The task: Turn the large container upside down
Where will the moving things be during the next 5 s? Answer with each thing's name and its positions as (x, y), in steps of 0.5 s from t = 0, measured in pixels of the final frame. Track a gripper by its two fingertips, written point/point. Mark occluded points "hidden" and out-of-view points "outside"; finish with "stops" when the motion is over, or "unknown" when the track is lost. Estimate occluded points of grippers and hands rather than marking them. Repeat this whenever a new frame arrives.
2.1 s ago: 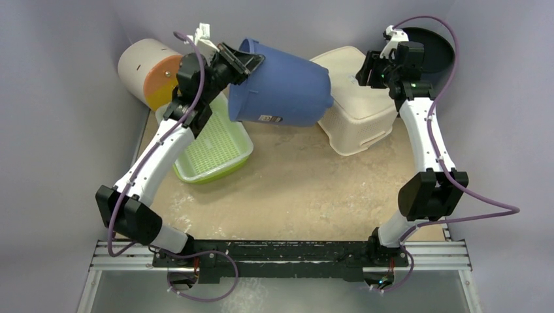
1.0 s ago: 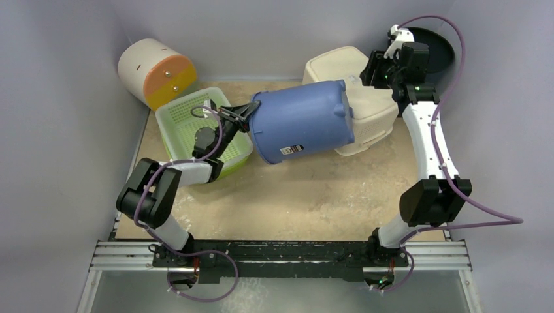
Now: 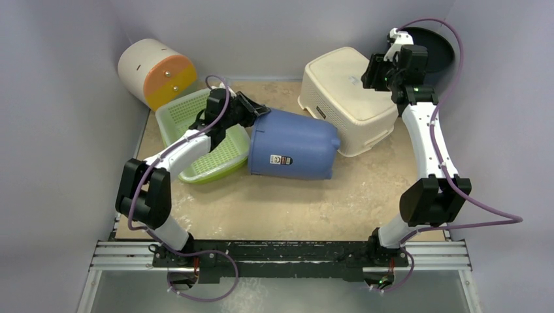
large blue bucket: (292, 145) (291, 146) (291, 147) (291, 151) (294, 158) (298, 161) (295, 155) (277, 141) (273, 120) (270, 113) (270, 115)
white perforated basket: (204, 134) (204, 134) (204, 134) (204, 134) (204, 134) (204, 134) (204, 134) (198, 137) (193, 136) (190, 141) (190, 143)
green plastic tub: (205, 138) (205, 138) (205, 138) (205, 138) (205, 138) (205, 138) (205, 139) (199, 141) (194, 144) (191, 146) (191, 147)
robot's left gripper: (266, 114)/(268, 112) (255, 115)/(263, 109) (249, 118)/(259, 112) (249, 114)/(258, 109) (245, 133)/(252, 129) (268, 140)/(268, 140) (266, 127)/(266, 126) (247, 106)/(248, 106) (220, 100)/(221, 100) (210, 137)/(210, 137) (205, 113)/(218, 108)
robot's right gripper: (363, 77)/(377, 78) (363, 77)/(377, 78) (360, 77)/(374, 78) (360, 77)/(373, 77) (358, 79)/(371, 79) (356, 83)/(368, 83) (355, 84)/(367, 84) (354, 86)/(366, 87) stops

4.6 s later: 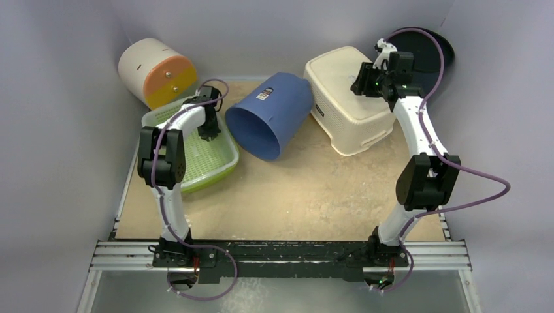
large blue bucket: (270, 115) (270, 115) (270, 115) (270, 115) (270, 115) (270, 115) (266, 117) (262, 116) (262, 97) (259, 84) (257, 87)
white perforated basket: (190, 143) (190, 144) (191, 144) (191, 144) (191, 144) (191, 144) (186, 146) (177, 149) stops
green plastic tub: (190, 147) (191, 147) (192, 148) (192, 148) (192, 148) (192, 148) (187, 150) (178, 153) stops
robot's left gripper: (210, 139)/(211, 138) (207, 103)/(219, 98) (247, 104)/(253, 94) (254, 100)/(258, 90) (249, 114)/(252, 103) (257, 115)/(259, 107) (257, 115)/(258, 115) (233, 112)/(233, 112) (244, 82)/(244, 82) (234, 86)/(234, 86) (225, 93)/(225, 93)

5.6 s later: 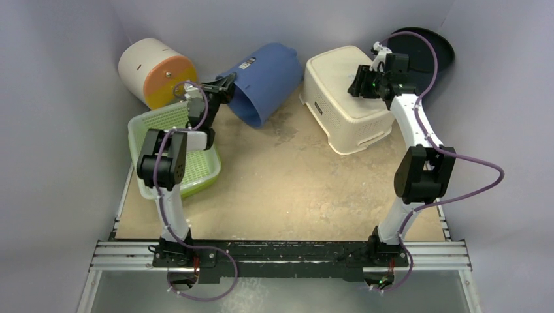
large blue bucket: (261, 84) (263, 81) (267, 65) (272, 75) (271, 86) (258, 93) (244, 101) (249, 113) (257, 110) (258, 111) (269, 112)
white perforated basket: (174, 150) (174, 150) (174, 150) (174, 150) (174, 150) (167, 150) (159, 150) stops
green plastic tub: (176, 154) (176, 154) (176, 154) (176, 154) (176, 154) (169, 155) (162, 156) stops
robot's left gripper: (236, 73)/(236, 73) (241, 75)/(241, 75) (237, 67)/(236, 67) (248, 100)/(247, 99) (247, 112)/(247, 112) (235, 135)/(238, 131) (224, 155)/(228, 151) (219, 149)/(225, 143) (218, 131)/(226, 126) (221, 139)/(230, 135) (211, 118)/(218, 114)
robot's right gripper: (349, 90)/(360, 91) (349, 89)/(360, 90) (349, 87)/(360, 88) (349, 87)/(360, 88) (349, 87)/(360, 88) (349, 87)/(360, 88) (349, 87)/(360, 88) (349, 88)/(360, 88) (349, 89)/(360, 90) (350, 90)/(361, 91) (353, 78)/(365, 78)

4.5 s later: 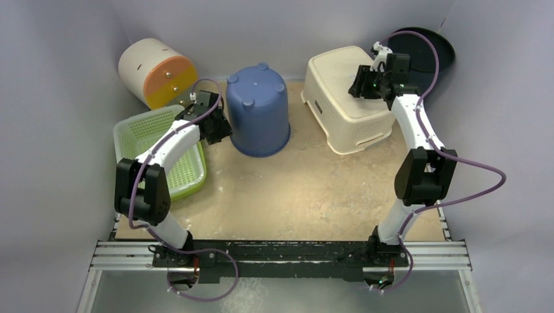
large blue bucket: (258, 111) (270, 112) (281, 113) (293, 116) (295, 123) (296, 125) (306, 139) (332, 169) (334, 173) stops
robot's left gripper: (222, 139)/(230, 134) (210, 116)/(216, 112) (221, 108)/(227, 105) (259, 114)/(264, 112) (235, 110)/(241, 107) (270, 102)/(275, 100) (278, 126)/(283, 124) (307, 140)/(312, 140) (314, 150)/(320, 151) (265, 117)/(278, 117) (199, 129)/(206, 127)
robot's right gripper: (350, 90)/(361, 91) (353, 77)/(365, 77) (346, 74)/(369, 74) (349, 70)/(372, 71) (349, 70)/(372, 71) (349, 72)/(372, 73) (349, 73)/(372, 74) (350, 76)/(373, 76) (350, 76)/(373, 76) (347, 76)/(370, 76) (337, 78)/(358, 77)

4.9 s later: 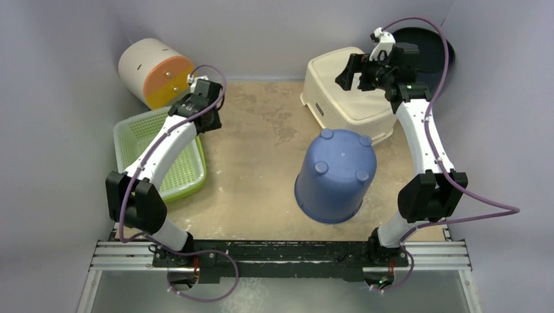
white perforated basket: (159, 153) (159, 153) (159, 153) (159, 151) (152, 135) (158, 142) (163, 152) (166, 151) (175, 144) (192, 136) (229, 125)
robot's left gripper: (206, 126)/(213, 124) (183, 140)/(192, 137) (186, 141)/(197, 137) (194, 144)/(196, 144) (186, 120)/(188, 119) (194, 132)/(196, 132) (197, 142)/(198, 141) (195, 144)/(201, 142) (193, 135)/(195, 134) (179, 88)/(181, 88) (221, 69)/(222, 69)

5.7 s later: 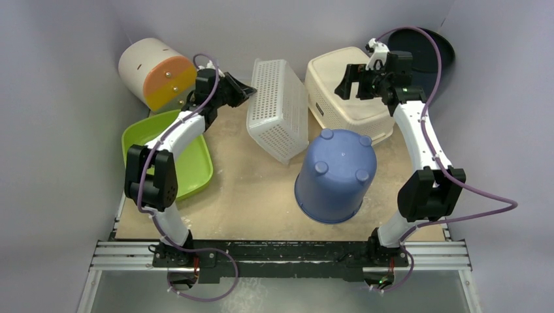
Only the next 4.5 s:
white perforated basket: (278, 110) (277, 122) (276, 129) (276, 129) (276, 129) (276, 129) (276, 129) (276, 129) (276, 129) (284, 126)
green plastic tub: (167, 157) (167, 157) (167, 157) (167, 157) (167, 157) (167, 158) (182, 145) (219, 114) (224, 128) (239, 110)
robot's left gripper: (255, 91)/(256, 91) (243, 120)/(244, 119) (232, 132)/(240, 129) (198, 122)/(209, 118) (192, 141)/(204, 137) (197, 145)/(207, 141) (206, 144)/(207, 144) (229, 93)/(229, 93) (235, 101)/(235, 101) (231, 87)/(230, 87)

